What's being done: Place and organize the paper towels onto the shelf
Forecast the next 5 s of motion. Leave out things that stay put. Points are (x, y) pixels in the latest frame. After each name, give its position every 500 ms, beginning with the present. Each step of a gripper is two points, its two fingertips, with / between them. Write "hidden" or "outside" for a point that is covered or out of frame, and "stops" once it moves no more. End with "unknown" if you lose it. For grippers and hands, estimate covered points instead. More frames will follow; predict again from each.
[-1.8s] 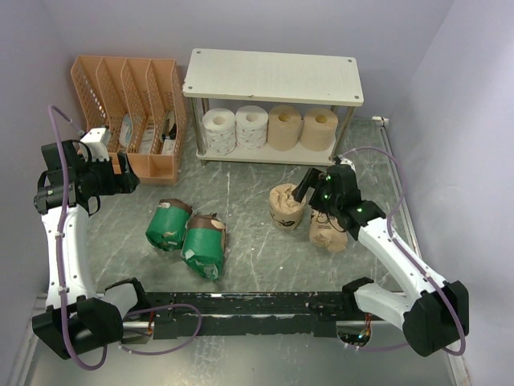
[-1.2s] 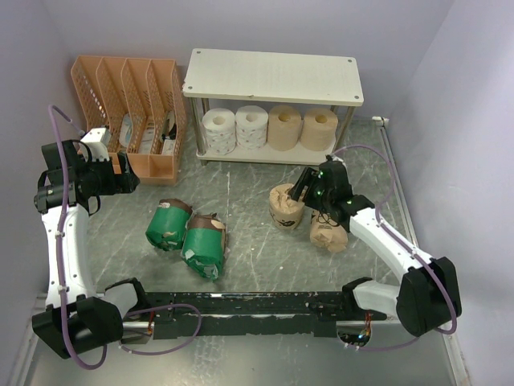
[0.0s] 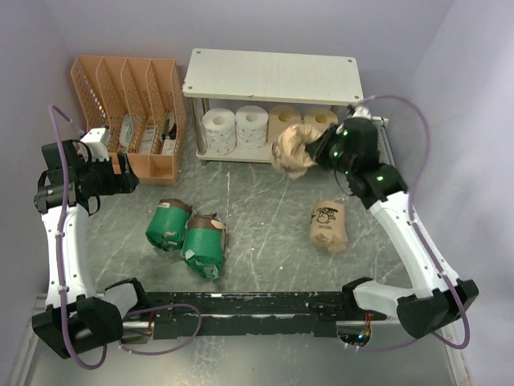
tan paper-wrapped roll: (295, 150) (315, 94) (344, 70) (342, 65) (339, 57) stops
tan paper-wrapped roll: (328, 226) (328, 226) (328, 226) (328, 226) (328, 226) (328, 226) (328, 226) (326, 224) (317, 219) (283, 214) (241, 211)
robot's right gripper: (310, 147)/(312, 147) (333, 90)/(336, 90) (362, 70)/(364, 72) (355, 62)/(367, 70) (361, 39)/(389, 56) (335, 140)/(359, 155) (324, 199)/(352, 212) (336, 224)/(361, 242) (321, 211)/(344, 228) (274, 201)/(293, 213) (233, 189)/(261, 188)

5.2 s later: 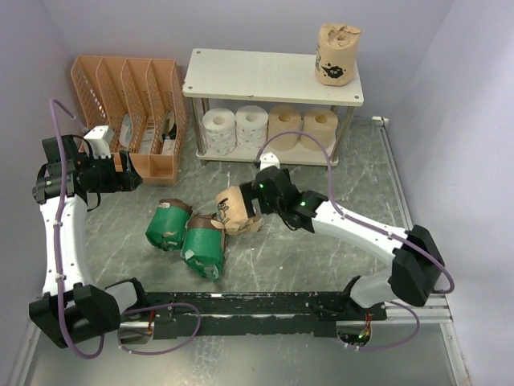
tan paper-wrapped roll: (236, 210) (235, 210) (234, 210) (232, 210) (230, 208) (227, 205) (220, 195) (227, 170) (232, 98) (288, 61) (297, 62)
robot's right gripper: (248, 204)/(274, 194) (256, 226)/(270, 204) (242, 223)/(248, 201) (239, 226)/(243, 205) (233, 217)/(236, 203) (230, 209)/(230, 209) (224, 193)/(224, 192) (240, 180)/(240, 180) (244, 109)/(244, 109) (298, 76)/(298, 76) (305, 69)/(305, 74)

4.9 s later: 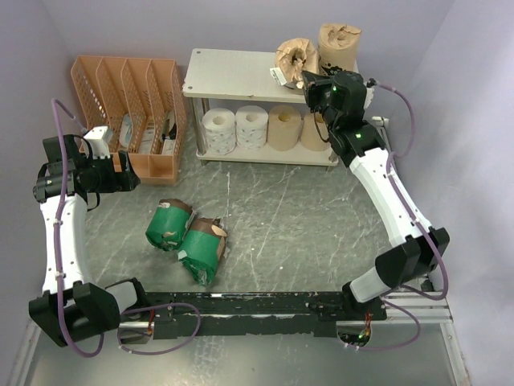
green and brown wrapped roll: (202, 250) (202, 250) (202, 250) (202, 250) (202, 250) (200, 250) (199, 241) (209, 198) (227, 120) (250, 60) (254, 54)
robot's left gripper: (113, 181)/(140, 180) (112, 181)/(139, 180) (109, 181)/(137, 179) (100, 181)/(129, 177) (101, 181)/(130, 178) (103, 182)/(132, 178) stops
robot's right gripper: (305, 74)/(305, 75) (301, 41)/(304, 69) (203, 176)/(231, 169) (198, 247)/(219, 226) (210, 231)/(229, 215) (198, 242)/(213, 225) (201, 231)/(202, 230) (205, 177)/(206, 175) (216, 130)/(217, 128) (240, 54)/(241, 52) (238, 40)/(239, 39)

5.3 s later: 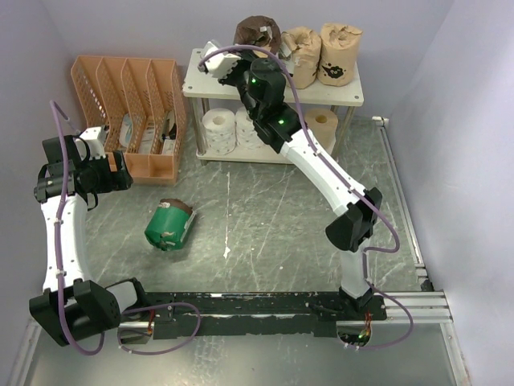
green and brown wrapped roll: (169, 224) (169, 224) (169, 224) (169, 224) (169, 224) (169, 224) (169, 226) (169, 228) (177, 194) (190, 136) (203, 98)
robot's right gripper: (243, 48)/(245, 47) (251, 57)/(259, 46) (229, 64)/(252, 37) (196, 190)/(215, 163) (183, 207)/(199, 189) (173, 213)/(186, 197) (171, 216)/(180, 204) (175, 214)/(176, 213) (172, 200)/(172, 200) (180, 134)/(180, 134) (197, 79)/(197, 79)

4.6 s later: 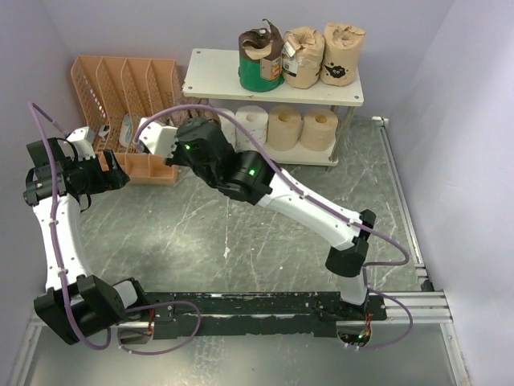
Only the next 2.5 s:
green and brown wrapped roll: (194, 130) (206, 89) (215, 55) (211, 55) (207, 54) (204, 53)
robot's left gripper: (103, 183)/(129, 177) (102, 183)/(128, 178) (101, 184)/(128, 179) (101, 184)/(128, 179) (99, 184)/(127, 179) (90, 188)/(120, 181)
robot's right gripper: (186, 132)/(186, 131) (201, 67)/(201, 67) (205, 62)/(205, 62) (198, 72)/(210, 54) (175, 99)/(202, 73) (208, 192)/(236, 175)

